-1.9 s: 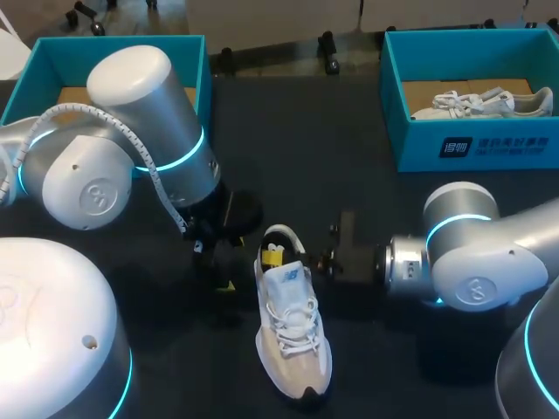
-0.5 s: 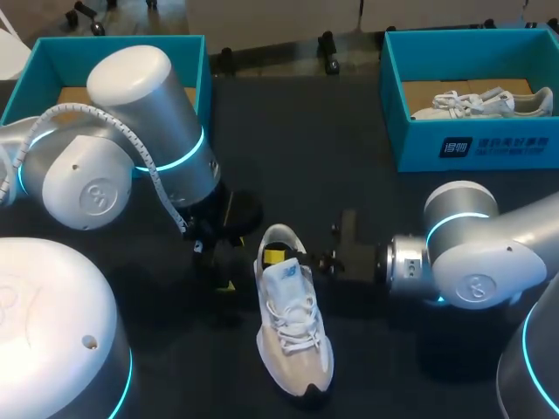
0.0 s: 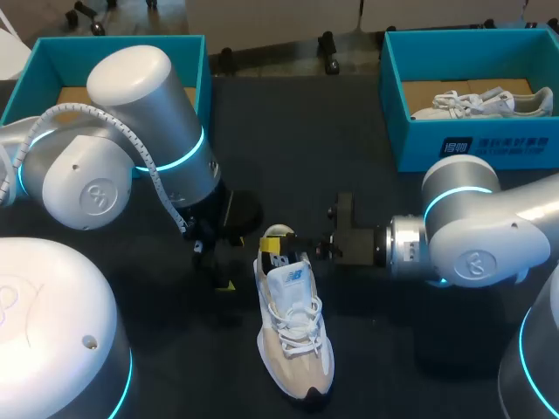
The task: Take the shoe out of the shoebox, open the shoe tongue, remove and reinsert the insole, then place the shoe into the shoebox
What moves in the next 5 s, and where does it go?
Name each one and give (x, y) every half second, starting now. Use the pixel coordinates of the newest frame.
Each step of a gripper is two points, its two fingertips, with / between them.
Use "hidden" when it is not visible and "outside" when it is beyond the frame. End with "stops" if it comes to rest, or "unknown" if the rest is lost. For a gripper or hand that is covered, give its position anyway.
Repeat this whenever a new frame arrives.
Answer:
robot's left gripper: (237, 247)/(230, 287) (237, 247)/(230, 287) (239, 244)/(231, 284) (223, 227)/(214, 265) (201, 209)/(185, 245) (172, 177)/(149, 210) (165, 170)/(140, 202) (151, 159)/(120, 188) (145, 156)/(113, 184) (140, 160)/(101, 187) (134, 141)/(92, 164)
robot's right gripper: (259, 245)/(264, 242) (266, 231)/(272, 228) (274, 224)/(280, 220) (277, 231)/(283, 227) (289, 228)/(294, 225) (315, 221)/(315, 221) (317, 216)/(317, 216) (319, 209)/(319, 209) (338, 200)/(338, 200) (345, 201)/(345, 201) (323, 202)/(323, 202)

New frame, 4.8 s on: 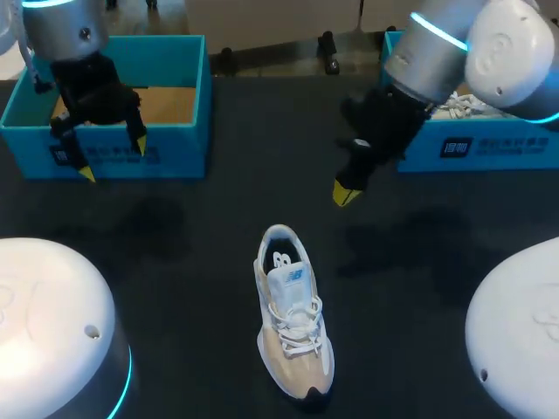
robot's left gripper: (136, 152)/(94, 177) (135, 138)/(93, 161) stops
robot's right gripper: (336, 203)/(336, 203) (323, 205)/(323, 205) (299, 212)/(299, 212) (266, 225)/(266, 225) (262, 239)/(262, 239) (268, 253)/(268, 253) (273, 256)/(273, 256) (278, 264)/(278, 264) (284, 268)/(284, 268) (286, 257)/(286, 257) (292, 262)/(292, 262)

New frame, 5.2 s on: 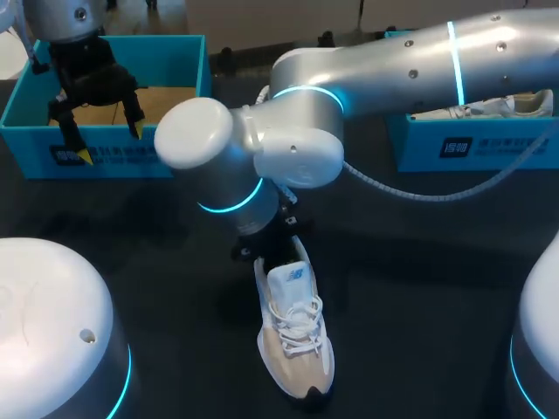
robot's right gripper: (289, 266)/(289, 266) (286, 254)/(286, 254) (279, 260)/(279, 260) (276, 275)/(276, 275) (273, 273)/(273, 273) (281, 264)/(281, 264) (275, 283)/(287, 281) (250, 291)/(296, 277) (252, 291)/(298, 274) (259, 290)/(304, 273) (257, 297)/(305, 280)

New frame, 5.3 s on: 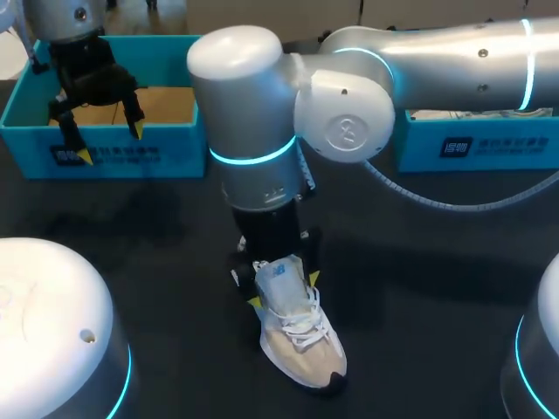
robot's right gripper: (261, 306)/(307, 287) (285, 292)/(294, 287) (280, 286)/(288, 281) (287, 280)/(296, 274) (278, 277)/(286, 271) (279, 262)/(291, 247) (276, 258)/(283, 215) (284, 249)/(267, 208) (271, 242)/(246, 206) (264, 251)/(239, 216) (262, 260)/(240, 224)

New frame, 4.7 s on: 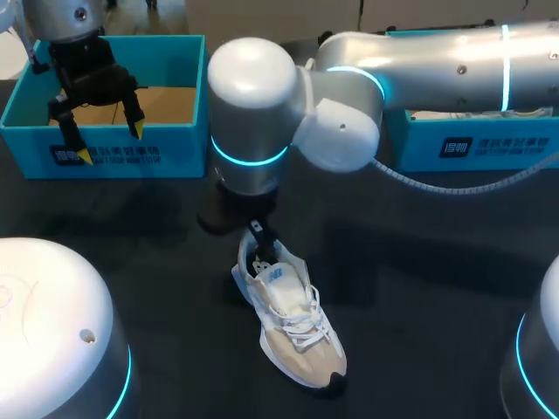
white and beige sneaker: (288, 309) (288, 309) (289, 307) (289, 306) (297, 298) (326, 265) (341, 253) (376, 217) (436, 166) (470, 135) (495, 111)
robot's left gripper: (134, 138)/(93, 161) (134, 138)/(93, 161) (134, 138)/(93, 161) (134, 138)/(93, 161) (134, 138)/(93, 161) (134, 138)/(93, 161) (134, 138)/(93, 161) (134, 138)/(93, 161) (134, 138)/(93, 161) (134, 138)/(93, 161) (117, 124)/(91, 152)
robot's right gripper: (260, 256)/(237, 220) (264, 259)/(241, 224) (260, 260)/(241, 228) (253, 254)/(247, 243) (259, 243)/(256, 237) (294, 205)/(291, 199) (309, 193)/(306, 186) (335, 164)/(332, 158) (397, 112)/(393, 106) (430, 85)/(426, 79) (457, 62)/(454, 56)

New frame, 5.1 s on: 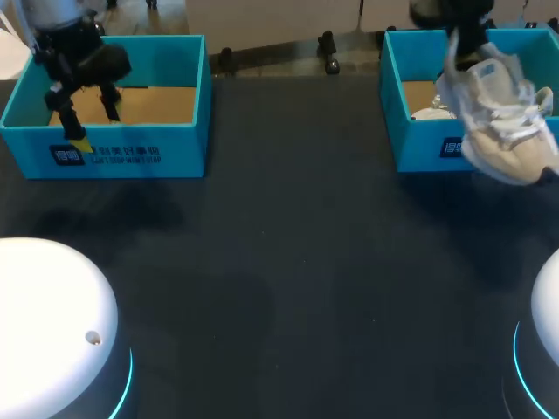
white and beige sneaker: (499, 107) (518, 70) (528, 48) (538, 40) (549, 30) (547, 25) (538, 19) (520, 10) (504, 9) (495, 25) (491, 37)
robot's left gripper: (112, 121)/(89, 149) (78, 106)/(76, 131) (66, 107)/(89, 125) (46, 107)/(86, 114) (22, 109)/(69, 104) stops
robot's right gripper: (464, 56)/(460, 50) (492, 22)/(490, 16) (492, 15)/(489, 10) (510, 14)/(508, 9) (519, 6)/(517, 2) (518, 5)/(516, 1) (544, 6)/(545, 2) (554, 3)/(557, 0) (557, 5)/outside (555, 21)/outside (555, 37)/outside

